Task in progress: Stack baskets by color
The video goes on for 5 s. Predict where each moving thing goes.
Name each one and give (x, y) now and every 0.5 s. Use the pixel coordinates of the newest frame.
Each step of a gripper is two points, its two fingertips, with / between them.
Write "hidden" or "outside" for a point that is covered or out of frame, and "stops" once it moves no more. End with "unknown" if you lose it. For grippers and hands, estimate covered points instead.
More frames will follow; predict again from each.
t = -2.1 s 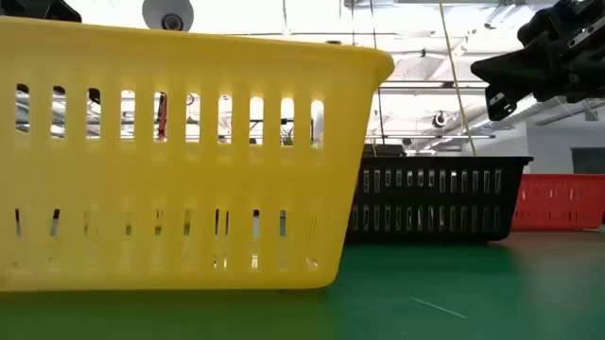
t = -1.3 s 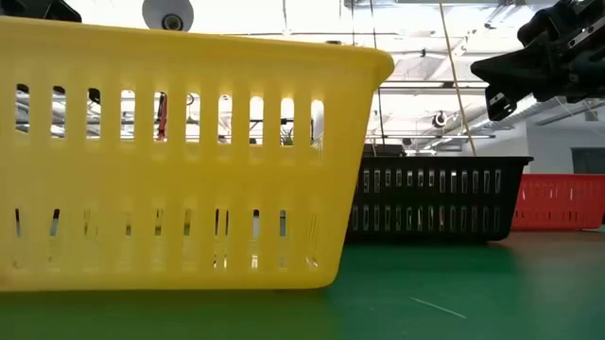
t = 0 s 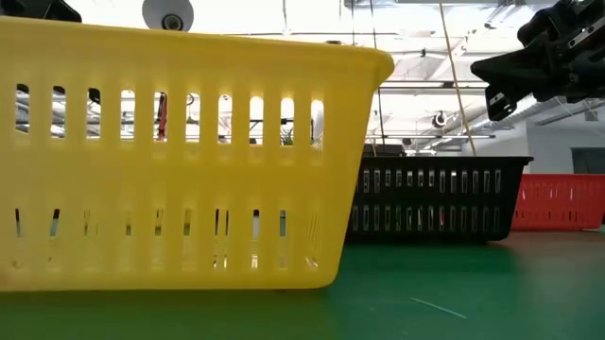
red plastic basket: (544, 201) (544, 201) (544, 201) (544, 201) (544, 201) (544, 201) (544, 201) (544, 201) (545, 201) (549, 194) (564, 130)
robot's left gripper: (137, 68)/(133, 64) (137, 68)/(133, 64) (137, 67)/(133, 63) (148, 89)/(143, 82) (160, 103)/(141, 73) (170, 90)/(158, 66) (202, 77)/(195, 54) (237, 39)/(240, 14) (244, 45)/(253, 20) (246, 59)/(255, 35) (244, 67)/(254, 46)
robot's right gripper: (477, 77)/(477, 77) (477, 71)/(477, 71) (471, 71)/(468, 74) (460, 55)/(445, 81) (422, 62)/(410, 83) (450, 94)/(428, 108) (519, 127)/(486, 136) (593, 171)/(545, 172) (578, 207)/(560, 205) (597, 207)/(597, 207) (584, 91)/(584, 91)

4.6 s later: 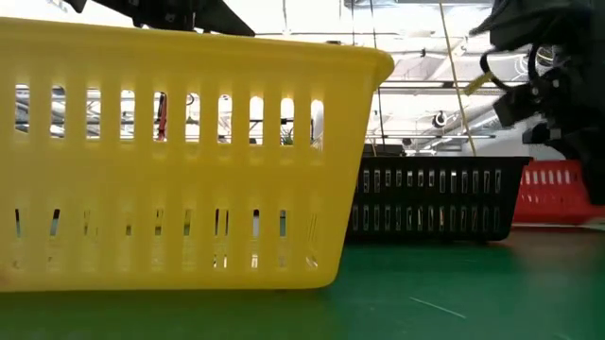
red plastic basket: (550, 192) (567, 114) (585, 54) (603, 66) hidden hidden hidden hidden hidden hidden hidden
robot's left gripper: (245, 62)/(254, 39) (243, 68)/(254, 48) (243, 74)/(254, 60) (246, 71)/(258, 56) stops
robot's right gripper: (597, 196)/(597, 196) (601, 57)/(601, 57) outside outside outside outside outside outside outside outside outside

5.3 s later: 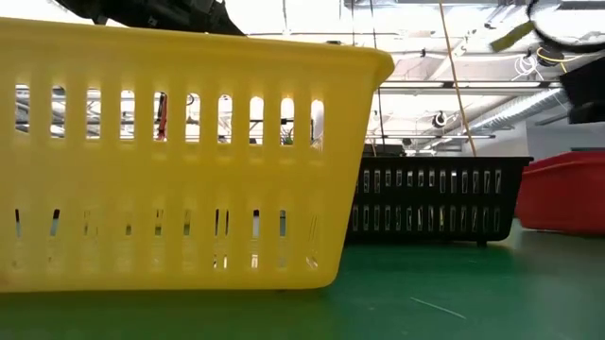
red plastic basket: (586, 191) (553, 197) (525, 183) (525, 192) stops
red plastic basket: (586, 196) (553, 201) (525, 188) (525, 196) stops
yellow plastic basket: (147, 203) (147, 203) (147, 203) (147, 203) (147, 203) (147, 203) (147, 203) (147, 203) (169, 194) (226, 170) (283, 146)
robot's left gripper: (249, 73)/(258, 54) (250, 72)/(258, 52) (250, 72)/(258, 52) (250, 72)/(258, 52) (254, 46)/(257, 17) (202, 14)/outside (183, 111)/(171, 101) (142, 159)/(120, 156) (127, 204)/(109, 208) (172, 155)/(172, 154) (276, 70)/(276, 70)
robot's right gripper: outside (591, 206)/(590, 206) (542, 186)/(542, 186) (554, 195)/(548, 195) (547, 170)/(530, 173) (465, 71)/(453, 89) (435, 40)/(420, 58) (463, 69)/(448, 87) (458, 65)/(445, 84) (450, 56)/(436, 76) (429, 67)/(426, 79)

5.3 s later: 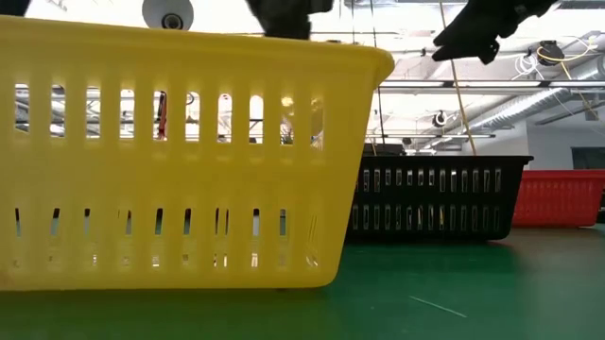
yellow plastic basket: (317, 132) (359, 129) (401, 127) (414, 139) (408, 160) (406, 164) (406, 164) (406, 164) (412, 163) (439, 155) (465, 154)
robot's left gripper: (317, 84)/(318, 84) (393, 88)/(394, 88) (423, 92)/(424, 92) (428, 107)/(428, 107) (425, 108)/(433, 106) (365, 73)/(371, 70) (365, 6)/outside outside outside (273, 13)/outside (269, 31)/(273, 14)
robot's right gripper: (434, 39)/(434, 52) (479, 64)/(477, 80) (489, 66)/(486, 82) (488, 66)/(485, 82) (492, 69)/(488, 84) (492, 80)/(486, 91) (443, 92)/(431, 90) (438, 131)/(423, 125) (430, 153)/(423, 149) (430, 144)/(429, 144) (467, 136)/(467, 136)

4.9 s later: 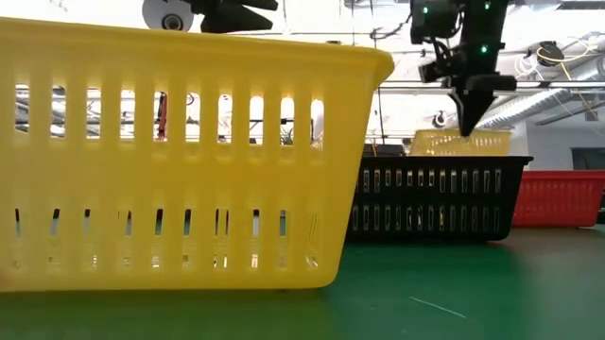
yellow plastic basket: (460, 149) hidden hidden hidden hidden hidden hidden hidden (475, 199) stops
black plastic basket: (430, 199) (430, 199) (430, 199) (430, 199) (430, 199) (430, 199) (430, 199) (422, 200) (399, 179) (377, 170) (361, 179)
robot's left gripper: (271, 26)/(275, 8) (263, 35)/(266, 18) (263, 35)/(267, 18) (263, 34)/(267, 17) (261, 43)/(267, 27) (249, 62)/(256, 50) (246, 63)/(254, 51) (248, 62)/(255, 51) (265, 63)/(272, 52) (243, 64)/(247, 53) (239, 74)/(243, 65)
robot's right gripper: (464, 132)/(464, 131) (471, 159)/(471, 159) (479, 162)/(479, 162) (473, 164)/(469, 160) (401, 138)/(392, 135) (397, 124)/(383, 127) (408, 166)/(394, 163) (406, 203)/(396, 201) (390, 190)/(389, 190) (354, 114)/(354, 114) (367, 145)/(367, 145)

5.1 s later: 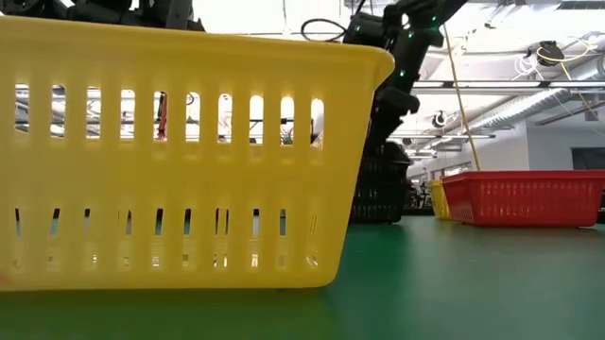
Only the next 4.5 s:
black plastic basket: (357, 180) (361, 191) (361, 191) (361, 192) (361, 195) stops
robot's left gripper: (239, 74)/(243, 65) (241, 74)/(244, 60) (207, 115)/(212, 110) (212, 142)/(220, 138) (212, 147)/(221, 145) (198, 173)/(203, 172) (173, 201)/(176, 207) (178, 178)/(178, 183) (179, 175)/(175, 185) (184, 191)/(178, 202)
robot's right gripper: (366, 153)/(366, 153) (359, 154)/(358, 153) (357, 96)/(355, 99) (365, 153)/(361, 150) (363, 204)/(360, 200) (344, 149)/(343, 148) (340, 114)/(340, 115) (333, 106)/(334, 108) (325, 92)/(324, 95) (328, 80)/(327, 84)

